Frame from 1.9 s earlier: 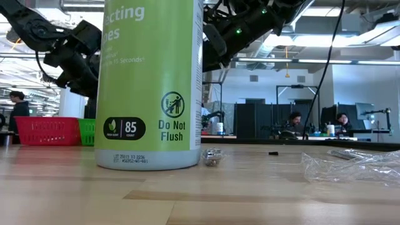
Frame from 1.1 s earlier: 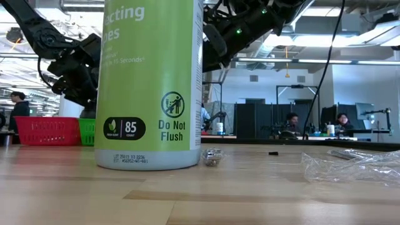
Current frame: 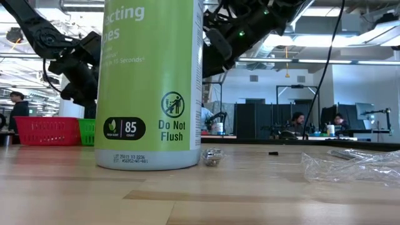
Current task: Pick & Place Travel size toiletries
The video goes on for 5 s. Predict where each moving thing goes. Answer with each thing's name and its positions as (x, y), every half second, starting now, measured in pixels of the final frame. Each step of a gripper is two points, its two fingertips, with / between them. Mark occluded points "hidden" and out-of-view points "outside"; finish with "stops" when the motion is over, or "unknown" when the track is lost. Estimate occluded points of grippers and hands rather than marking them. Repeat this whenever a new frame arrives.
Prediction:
white wrapped toiletry packet: hidden hidden hidden hidden hidden hidden hidden (396, 148) (372, 130) (331, 101) (261, 80)
robot's left gripper: (101, 110)/(115, 113) (120, 110)/(131, 112) (130, 105)/(140, 105) (133, 100)/(143, 99) (133, 99)/(144, 98) (133, 99)/(144, 98) (134, 99)/(144, 98) (134, 99)/(144, 98) (134, 99)/(144, 98) (134, 98)/(145, 97) (139, 96)/(149, 93)
robot's right gripper: (189, 77)/(193, 79) (214, 97)/(217, 99) (290, 111)/(288, 109) outside/(399, 104) outside outside outside outside outside (324, 95)/(324, 95) (254, 78)/(254, 78)

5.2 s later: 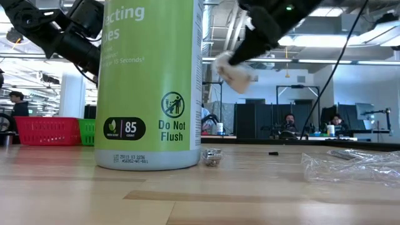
white wrapped toiletry packet: (234, 72) (202, 39) (195, 17) hidden hidden hidden hidden hidden hidden hidden hidden
robot's left gripper: (143, 93)/(152, 91) (161, 70)/(165, 64) (168, 35)/(165, 23) (167, 17)/(162, 4) (179, 16)/(173, 4) (179, 16)/(175, 9) (178, 22)/(178, 22) (159, 31)/(159, 31) (147, 73)/(147, 73) (137, 87)/(137, 87) (131, 101)/(131, 101)
robot's right gripper: (230, 65)/(230, 65) (200, 26)/(200, 26) outside outside (183, 5)/(183, 5) (182, 9)/(182, 9) (185, 28)/(185, 28) (201, 32)/(199, 39) (204, 30)/(201, 39) stops

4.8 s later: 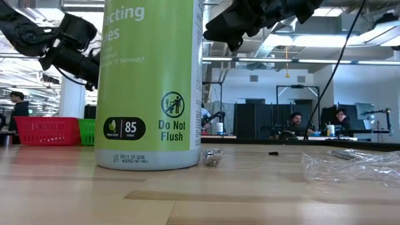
robot's left gripper: (132, 92)/(132, 92) (133, 104)/(133, 104) (130, 115)/(130, 115) (126, 115)/(128, 115) (130, 107)/(136, 105) (139, 91)/(143, 87) (150, 84)/(152, 79) (151, 81)/(153, 77) stops
robot's right gripper: (206, 30)/(203, 37) (206, 30)/(203, 37) (206, 30)/(203, 37) (206, 30)/(203, 37) (207, 33)/(205, 40) (235, 67)/(232, 73) (301, 103)/(299, 107) (324, 111)/(328, 113) (343, 162)/(356, 153) (353, 172)/(368, 160) (347, 170)/(380, 166)

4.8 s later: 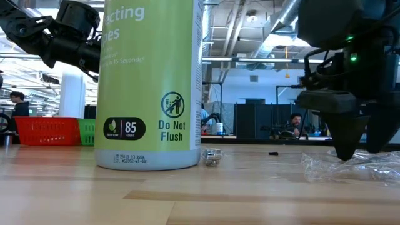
flat plastic-wrapped toiletry: (351, 155) (351, 155) (351, 155) (363, 155) (364, 141) (354, 137) (345, 147) (339, 154) stops
robot's right gripper: (354, 171)/(381, 163) (347, 171)/(386, 170) (358, 170)/(383, 170) (372, 166)/(378, 165) (369, 142)/(369, 142) (322, 95)/(322, 95) (330, 120)/(330, 120) (329, 140)/(340, 137) (318, 157)/(340, 153) (322, 158)/(336, 156) (324, 162)/(334, 160)

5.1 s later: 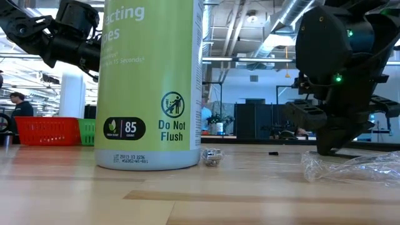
flat plastic-wrapped toiletry: (340, 155) (346, 156) (347, 138) (303, 99) (235, 58) (193, 34) hidden hidden hidden hidden hidden
robot's left gripper: (152, 78)/(153, 74) (152, 79)/(153, 74) (152, 79)/(153, 74) (152, 79)/(153, 74) (157, 51)/(154, 43) (156, 26)/(151, 17) (164, 18)/(160, 9) (180, 13)/(174, 5) (179, 1)/outside (177, 17)/(177, 17) (156, 64)/(156, 64)
robot's right gripper: (328, 161)/(335, 159) (336, 155)/(336, 155) (326, 135)/(326, 135) (286, 97)/(286, 97) (212, 42)/(212, 42) (176, 6)/(176, 6) outside outside outside (179, 5)/(179, 5) (199, 27)/(199, 27)

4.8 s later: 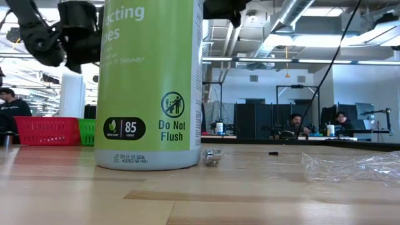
robot's left gripper: (165, 40)/(165, 40) (138, 85)/(138, 85) (118, 103)/(118, 103) (116, 105)/(117, 104) (113, 109)/(115, 106) (115, 107)/(118, 103) (117, 105)/(120, 100) (119, 102)/(122, 98) stops
robot's right gripper: (195, 17)/(195, 17) (204, 40)/(204, 40) (211, 56)/(211, 56) (218, 81)/(218, 81) (217, 86)/(217, 86) (220, 112)/(220, 112) (220, 128)/(220, 128) (215, 142)/(216, 141) (200, 158)/(204, 155) (199, 141)/(202, 140) (192, 149)/(195, 147)

